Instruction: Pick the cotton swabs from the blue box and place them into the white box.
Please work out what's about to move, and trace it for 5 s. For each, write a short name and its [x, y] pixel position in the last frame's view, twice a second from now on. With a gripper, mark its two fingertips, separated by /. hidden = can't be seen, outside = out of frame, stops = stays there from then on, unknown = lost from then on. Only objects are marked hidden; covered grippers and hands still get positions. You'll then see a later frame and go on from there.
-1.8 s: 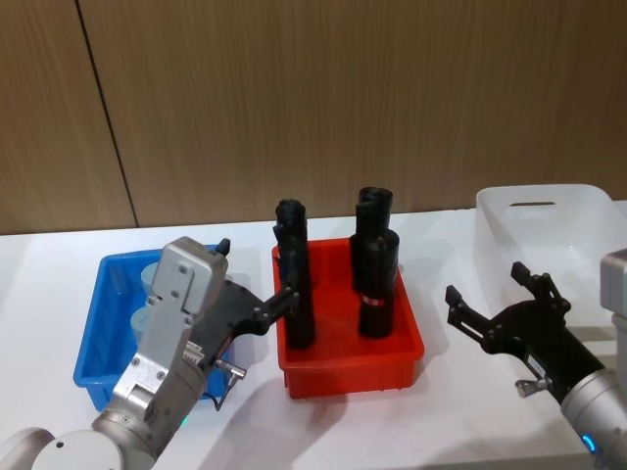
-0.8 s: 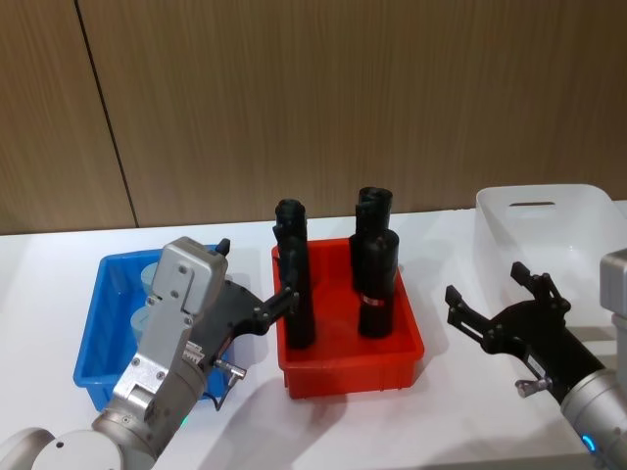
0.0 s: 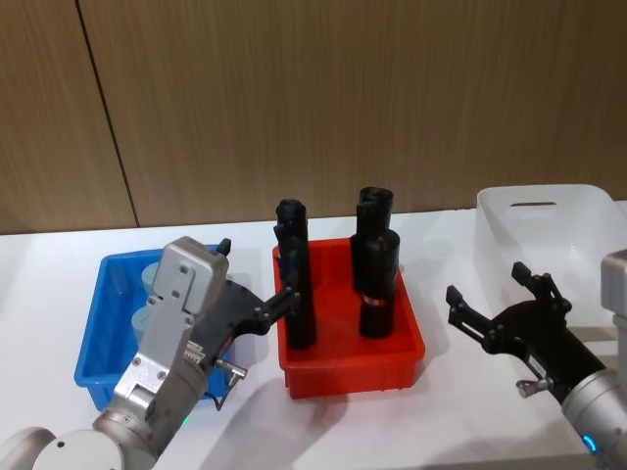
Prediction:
robot's left gripper: [227, 248]/[290, 277] [221, 250]/[284, 279] [179, 264]/[243, 287] [148, 276]/[211, 292] [128, 285]/[189, 294] [121, 292]/[181, 298] [120, 296]/[178, 301] [122, 299]/[179, 303] [134, 301]/[189, 307] [140, 308]/[194, 314] [121, 311]/[178, 318]

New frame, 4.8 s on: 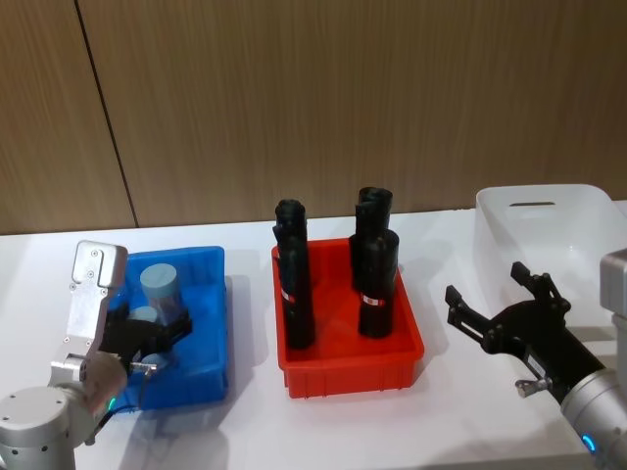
cotton swab jar with blue lid: [152, 331] [152, 331] [152, 331] [152, 331] [152, 331] [152, 331] [152, 331] [153, 331] [157, 323] [161, 305] [182, 283]
robot's left gripper: [130, 312]/[185, 318] [114, 305]/[171, 312] [105, 300]/[163, 307] [109, 306]/[166, 311] [121, 303]/[177, 308] [121, 306]/[176, 311] [114, 312]/[170, 317] [123, 315]/[178, 320] [139, 313]/[176, 317] [137, 297]/[174, 304] [157, 262]/[195, 273]

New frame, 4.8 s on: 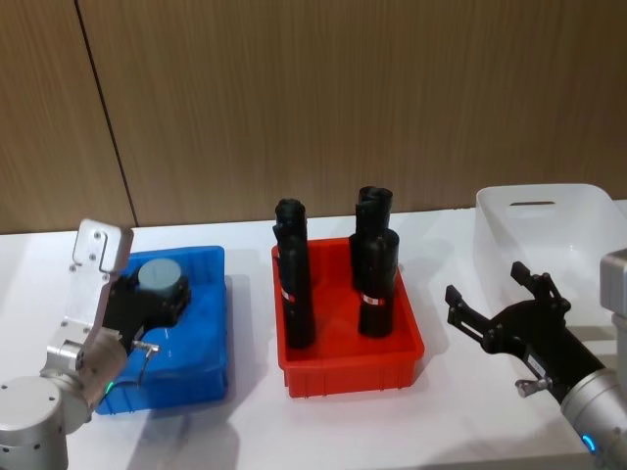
cotton swab jar with blue lid: [164, 294] [210, 268] [257, 242] [321, 229] [373, 225] [389, 224] [397, 224] stops
robot's left gripper: [144, 277]/[182, 286] [184, 241]/[222, 255] [240, 218]/[277, 238] [307, 200]/[341, 227] [360, 195]/[391, 225] [376, 194]/[406, 224] [381, 193]/[410, 224] stops
robot's right gripper: [450, 296]/[513, 273] [450, 296]/[513, 273] [450, 296]/[513, 273] [450, 296]/[513, 273] [450, 296]/[513, 273] [450, 296]/[513, 273] [439, 300]/[501, 272] [414, 301]/[473, 264] [391, 286]/[448, 244] [379, 274]/[434, 231] [374, 264]/[421, 228]

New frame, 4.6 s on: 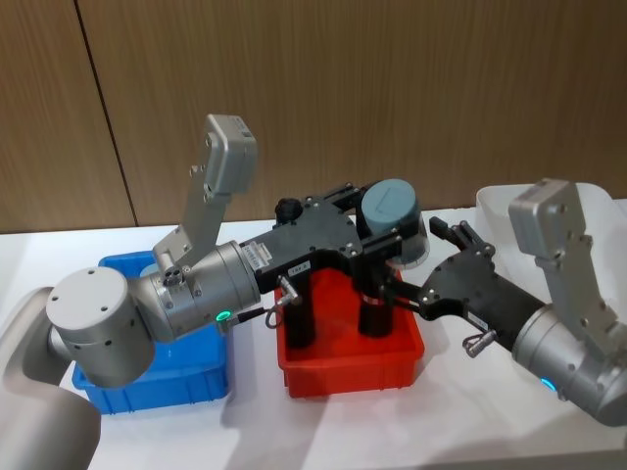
cotton swab jar with blue lid: [395, 224] [397, 221] [400, 217] [402, 216] [415, 224] [457, 240] [530, 230] [579, 307] [607, 314] stops
robot's right gripper: [377, 272]/[432, 229] [375, 260]/[418, 228] [378, 251]/[414, 224] [378, 248]/[414, 221] [388, 257]/[424, 232] [434, 271]/[471, 251] [505, 262]/[543, 247] [548, 254]/[597, 239] [554, 250]/[612, 233] stops

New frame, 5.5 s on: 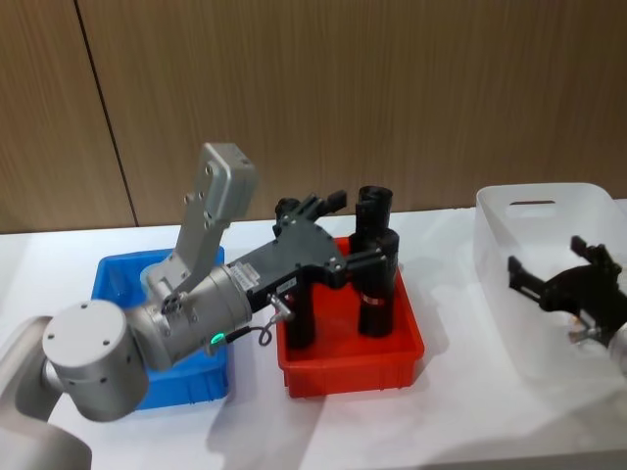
robot's left gripper: [344, 201]/[393, 243] [311, 215]/[364, 253] [273, 230]/[331, 265] [239, 244]/[301, 275] [227, 248]/[291, 278] stops
robot's right gripper: [513, 265]/[573, 246] [465, 288]/[527, 266] [450, 296]/[513, 273] [450, 296]/[513, 273] [450, 296]/[513, 273] [442, 296]/[502, 273] [418, 293]/[473, 266] [403, 281]/[452, 254] [389, 274]/[432, 248] [377, 265]/[418, 241] [372, 255]/[411, 233]

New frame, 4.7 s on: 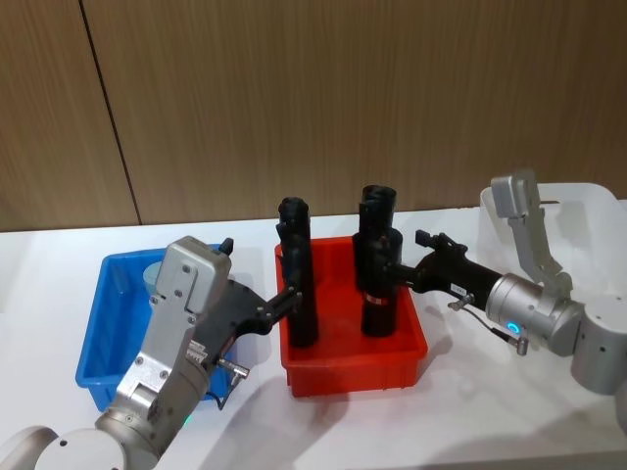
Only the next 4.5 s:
black garbage bag roll: [378, 283] [378, 283] [378, 283] [377, 283] [379, 269] [391, 241] [441, 193] [510, 168] [581, 186] [554, 270]
robot's right gripper: [375, 261]/[415, 238] [371, 253]/[409, 231] [366, 253]/[404, 232] [355, 258]/[387, 238] [353, 251]/[372, 237] [365, 215]/[387, 201] [419, 161]/[445, 148] [494, 129]/[526, 118] [577, 131]/[613, 123] [595, 143]/outside

